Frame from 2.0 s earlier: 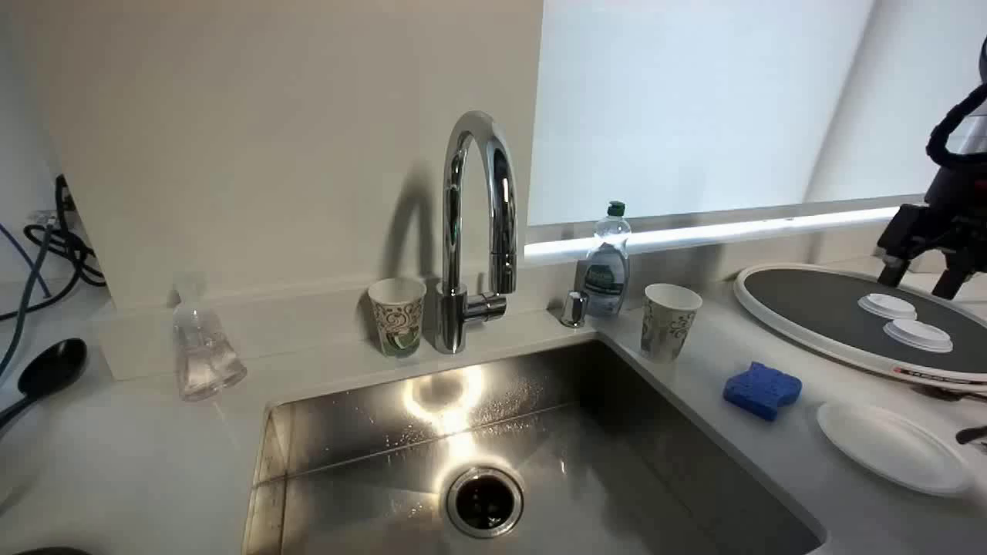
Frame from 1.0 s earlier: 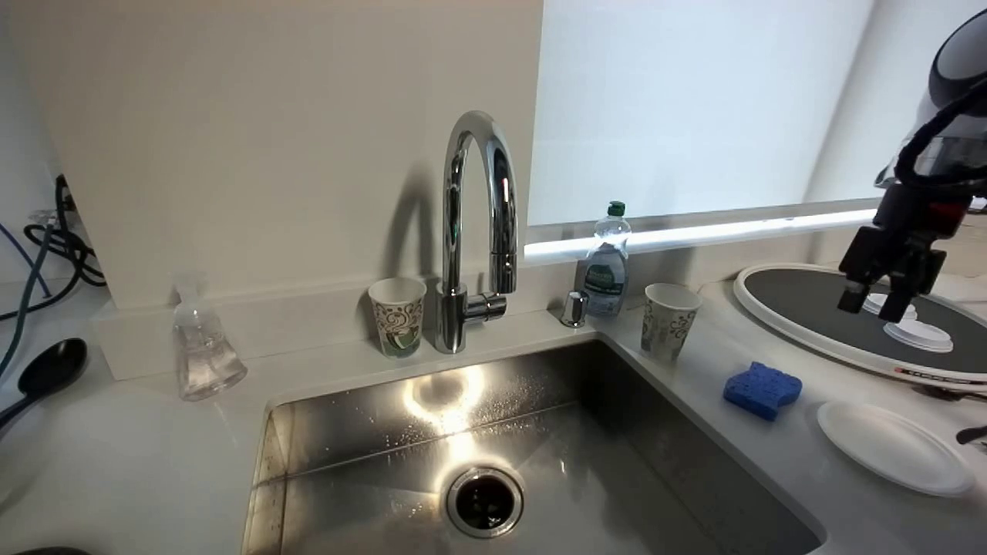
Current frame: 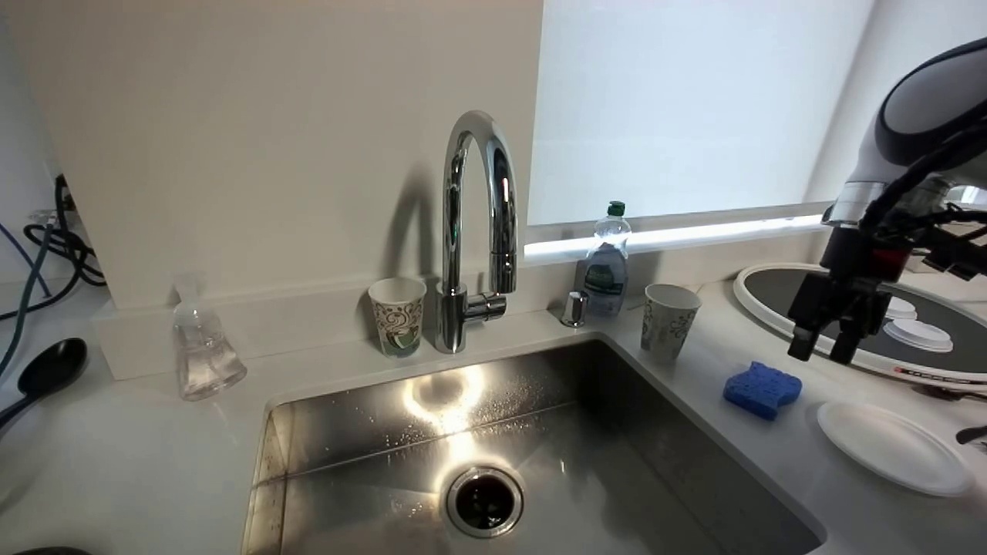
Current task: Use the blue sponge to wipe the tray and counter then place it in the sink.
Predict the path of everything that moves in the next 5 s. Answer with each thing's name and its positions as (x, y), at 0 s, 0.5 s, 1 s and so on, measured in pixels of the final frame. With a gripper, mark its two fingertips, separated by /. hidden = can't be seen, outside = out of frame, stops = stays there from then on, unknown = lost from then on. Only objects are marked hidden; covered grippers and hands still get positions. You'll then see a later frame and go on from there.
blue sponge: (762, 390) (762, 390) (762, 390) (762, 390) (762, 390) (762, 390) (761, 390) (756, 386) (745, 378) stops
gripper: (835, 363)/(798, 359) (806, 362)/(752, 355) (805, 375)/(748, 367) (811, 385)/(748, 375) (812, 392)/(745, 378) (799, 393)/(733, 373) (789, 392)/(725, 370) (777, 390)/(731, 375) (757, 375)/(746, 371) (753, 371)/(753, 371) (757, 352)/(757, 352)

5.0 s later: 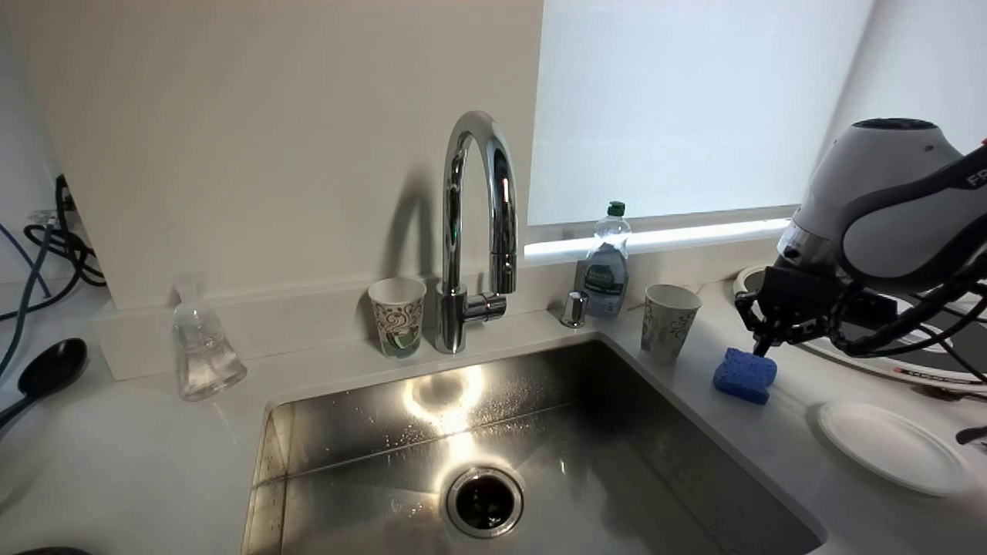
blue sponge: (745, 376) (745, 376) (745, 376) (745, 376) (746, 376) (744, 373) (746, 364) (759, 349) (783, 328) (805, 316) (808, 325)
gripper: (757, 352)/(757, 352) (769, 357)/(738, 347) (781, 368)/(722, 348) (781, 379)/(721, 360) (777, 382)/(717, 364) (760, 382)/(722, 370) (739, 374)/(727, 370) (750, 361)/(740, 358) (786, 331)/(776, 327) (810, 322)/(800, 318) (811, 332)/(801, 327)

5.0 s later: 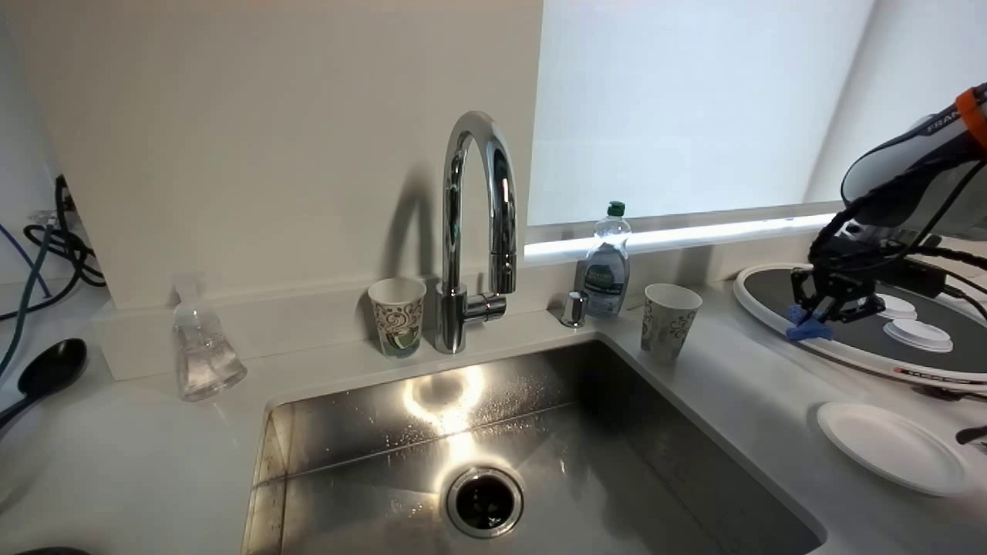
blue sponge: (808, 325) (785, 315) (765, 307) (758, 301) (775, 308) (803, 317) (835, 330) (875, 339) (914, 347) (926, 351) (898, 347)
gripper: (811, 332)/(801, 327) (789, 322)/(779, 318) (772, 313)/(763, 309) (764, 308)/(756, 304) (780, 315)/(771, 311) (804, 322)/(794, 318) (835, 336)/(824, 332) (878, 344)/(866, 339) (918, 354)/(905, 350) (937, 361)/(923, 356) (901, 355)/(889, 350)

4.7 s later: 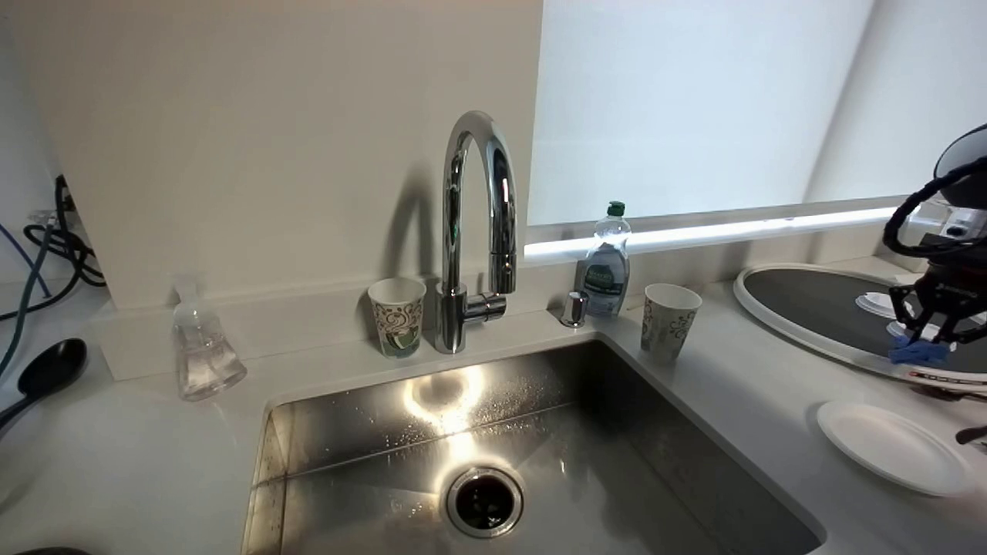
blue sponge: (919, 350) (880, 344) (862, 338) (848, 331) (861, 330) (839, 323) (817, 317) (826, 321) (836, 325) (824, 321) (799, 313)
gripper: (921, 357)/(908, 353) (883, 351)/(871, 346) (853, 339)/(843, 334) (847, 337)/(838, 331) (863, 333)/(854, 327) (842, 328)/(834, 322) (817, 320)/(809, 315) (823, 326)/(814, 321) (840, 332)/(830, 327) (827, 330)/(818, 325) (802, 319)/(794, 315)

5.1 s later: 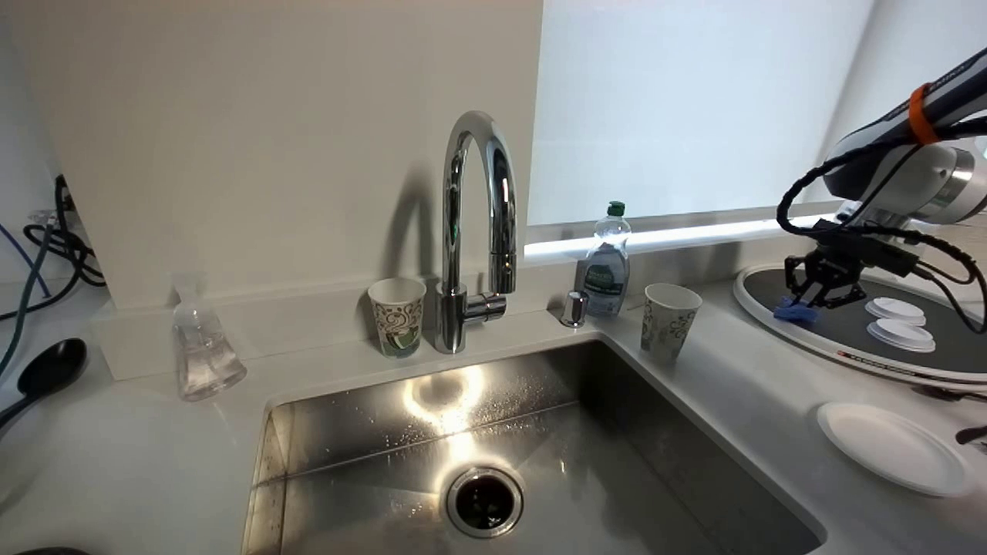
blue sponge: (796, 311) (810, 309) (824, 306) (854, 308) (929, 328) (943, 357) (919, 372) (872, 377) (825, 367) (788, 350) (757, 333)
gripper: (799, 318)/(791, 313) (790, 314)/(781, 309) (807, 317)/(798, 313) (854, 313)/(844, 309) (937, 336)/(923, 333) (950, 366)/(935, 362) (927, 382)/(912, 379) (871, 388)/(858, 383) (825, 377)/(814, 372) (785, 357)/(775, 352) (755, 341)/(747, 335)

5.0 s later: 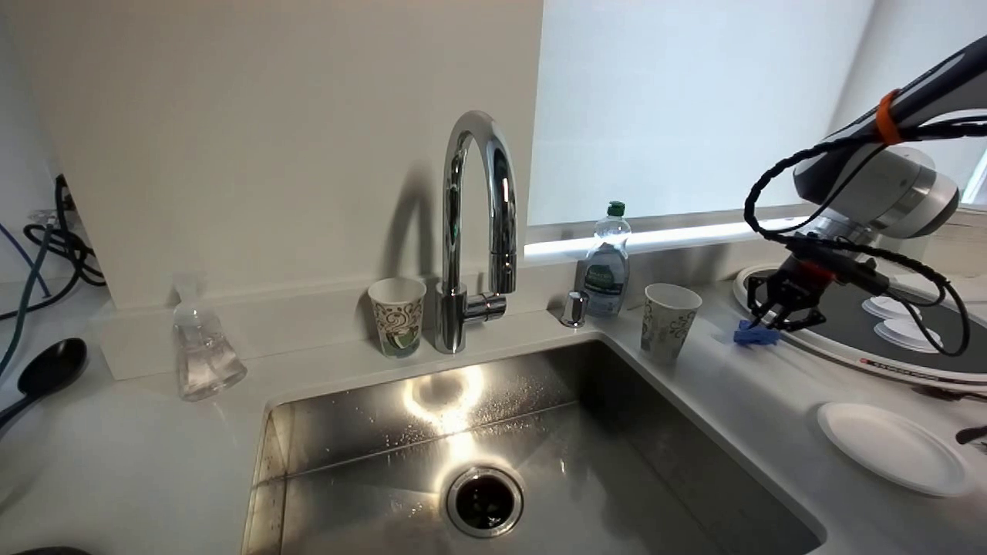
blue sponge: (757, 333) (735, 319) (725, 311) (753, 325) (781, 339) (812, 351) (836, 358) (821, 349) (800, 344) (779, 345) (757, 361)
white cup lid: (891, 308) (891, 308) (891, 308) (887, 306) (883, 304) (877, 303) stops
white cup lid: (908, 335) (908, 335) (908, 335) (918, 334) (927, 333) stops
gripper: (755, 341)/(747, 335) (734, 324)/(727, 319) (725, 316)/(719, 311) (739, 325)/(731, 320) (779, 346)/(770, 342) (812, 360)/(801, 355) (844, 367)/(832, 363) (824, 355)/(812, 351) (803, 354)/(792, 350) (780, 353)/(769, 349) (761, 369)/(751, 365)

